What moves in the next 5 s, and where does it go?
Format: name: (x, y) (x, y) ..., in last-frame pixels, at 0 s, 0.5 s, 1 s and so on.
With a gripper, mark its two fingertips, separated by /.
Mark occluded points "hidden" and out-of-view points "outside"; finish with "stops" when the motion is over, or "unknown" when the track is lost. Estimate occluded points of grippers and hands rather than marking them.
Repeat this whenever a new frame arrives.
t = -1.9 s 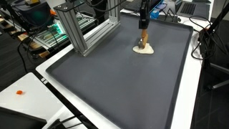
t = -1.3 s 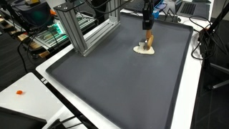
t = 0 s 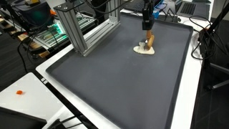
wooden dough roller: (149, 40) (150, 40) (155, 42) (151, 41) (141, 39) (138, 39) (138, 39) (135, 39) (133, 38) (130, 38) (127, 37)
gripper: (148, 26)/(150, 22) (148, 26)/(150, 22) (153, 27)/(154, 23) (150, 27)/(151, 22) (142, 26)/(143, 21) (140, 26)/(142, 21) (140, 26)/(141, 21) (138, 25)/(140, 21) (133, 25)/(135, 21) (130, 25)/(133, 19) (128, 24)/(131, 20)

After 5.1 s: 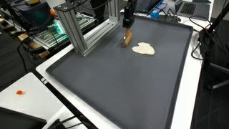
wooden dough roller: (127, 37) (125, 37) (124, 36) (125, 29) (120, 18) (116, 7) (114, 4) (112, 5) (109, 7) stops
gripper: (127, 25)/(130, 20) (126, 24)/(128, 20) (125, 23)/(128, 19) (124, 14)/(127, 10) (116, 0)/outside outside outside outside outside outside outside

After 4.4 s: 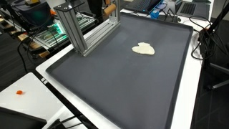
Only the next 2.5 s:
gripper: outside outside outside outside outside (126, 3)/outside

